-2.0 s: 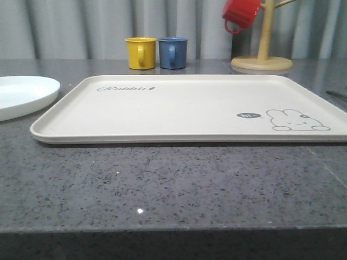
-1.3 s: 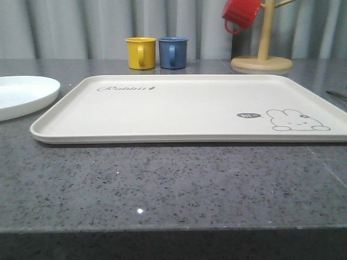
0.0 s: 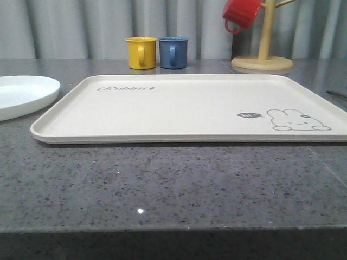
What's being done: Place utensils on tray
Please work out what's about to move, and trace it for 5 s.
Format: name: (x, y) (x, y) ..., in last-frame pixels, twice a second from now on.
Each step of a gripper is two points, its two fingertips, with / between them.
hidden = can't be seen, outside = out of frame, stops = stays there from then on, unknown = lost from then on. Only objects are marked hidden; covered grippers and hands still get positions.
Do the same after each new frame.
white plate: (2, 97) (2, 97) (2, 97) (2, 97) (3, 100) (47, 55) (120, 70) (126, 95) (128, 105) stops
robot's left gripper: outside outside outside outside outside outside (79, 59)/(80, 59) (78, 81)/(92, 76) (83, 28)/(104, 28) outside outside

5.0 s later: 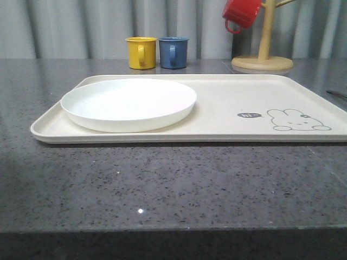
metal fork: (343, 97) (343, 97) (343, 97) (343, 97) (336, 85) (290, 77) (227, 97) (225, 103) stops
robot's right gripper: outside outside outside outside outside (264, 58)/(268, 58) (226, 91)/(230, 92) (219, 82)/(248, 84) (318, 34)/outside outside outside

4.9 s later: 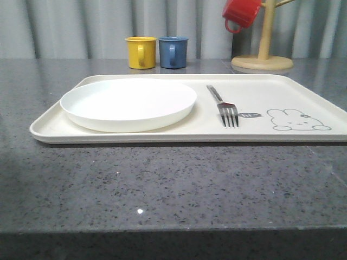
pair of metal chopsticks: hidden hidden hidden (279, 76) (270, 85) (258, 95) (247, 106) stops
robot's right gripper: outside outside outside (321, 72)/(332, 73) (266, 97)/(276, 100) (250, 99)/(274, 106) outside outside outside outside outside

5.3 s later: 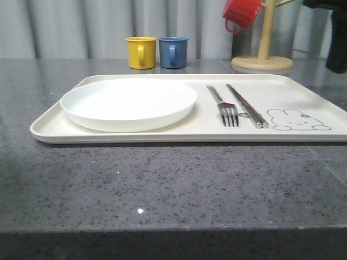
metal spoon: (336, 66) (285, 105) stops
robot's right gripper: (346, 65)/outside (283, 96)/(288, 97) (276, 83)/(296, 87) outside outside outside outside outside stops

